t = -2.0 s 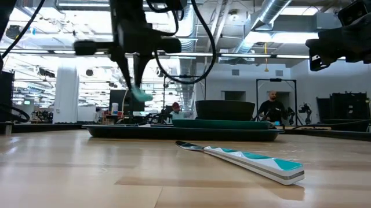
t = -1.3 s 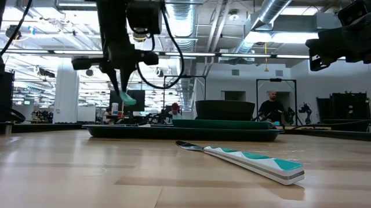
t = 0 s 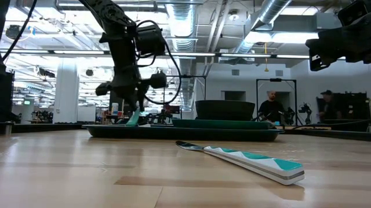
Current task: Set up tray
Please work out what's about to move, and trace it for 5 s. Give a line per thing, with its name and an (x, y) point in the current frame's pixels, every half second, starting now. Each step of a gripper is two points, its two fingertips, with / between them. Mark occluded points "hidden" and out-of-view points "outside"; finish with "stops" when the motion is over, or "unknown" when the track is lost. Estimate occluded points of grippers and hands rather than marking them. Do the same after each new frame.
robot's left gripper: (140, 113)/(137, 114) (139, 114)/(135, 115) (141, 113)/(138, 113) (167, 83)/(167, 84) (149, 85)/(150, 85) (146, 108)/(151, 107) (142, 116)/(151, 114) (142, 126)/(150, 125) (143, 126)/(151, 125) stops

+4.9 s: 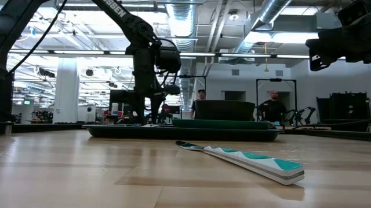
robot's left gripper: (144, 126)/(153, 125) (143, 126)/(151, 125) (138, 134)/(146, 134) (137, 135)/(146, 135) (145, 126)/(153, 126) (142, 126)/(149, 126) (141, 132)/(149, 133) (141, 132)/(149, 132) (141, 132)/(149, 132) (147, 123)/(155, 123) (144, 125)/(152, 125)

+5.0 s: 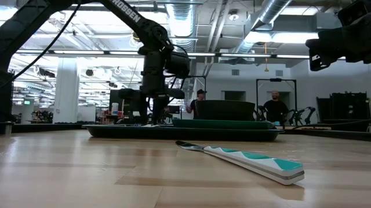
robot's left gripper: (144, 125)/(152, 125) (140, 129)/(148, 129) (143, 129)/(151, 129) (146, 128)/(147, 128) (145, 128)/(147, 128) (142, 128)/(150, 129) (155, 121)/(163, 120) (160, 112)/(168, 111) (175, 76)/(186, 71) (163, 51)/(179, 42) (224, 92)/(242, 81)

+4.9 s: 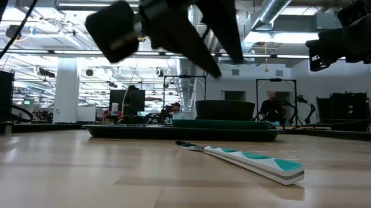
knife with teal and white handle: (242, 161) (242, 161) (242, 161) (242, 161) (242, 161) (239, 161) (192, 120) (147, 60) (144, 77) (139, 104) (137, 121)
robot's left gripper: (218, 74)/(236, 62) (218, 127)/(234, 121) (214, 132)/(224, 129) (207, 157)/(231, 151) (213, 174)/(234, 168) (204, 175)/(208, 175) (176, 137)/(179, 136) (141, 60)/(142, 60) (147, 81)/(148, 81) (141, 108)/(142, 108) (138, 121)/(139, 121)

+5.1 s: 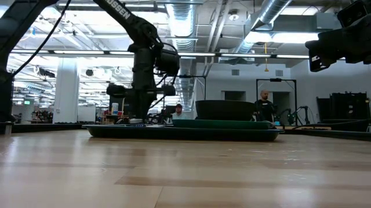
robot's left gripper: (139, 122)/(140, 122) (139, 132)/(141, 132) (134, 128)/(140, 129) (142, 94)/(147, 94) (193, 56)/(197, 54) (209, 22)/(209, 22) (168, 6)/(168, 5) (120, 7)/(119, 6) (92, 6)/(91, 5) (94, 19)/(94, 18) (103, 53)/(102, 53)

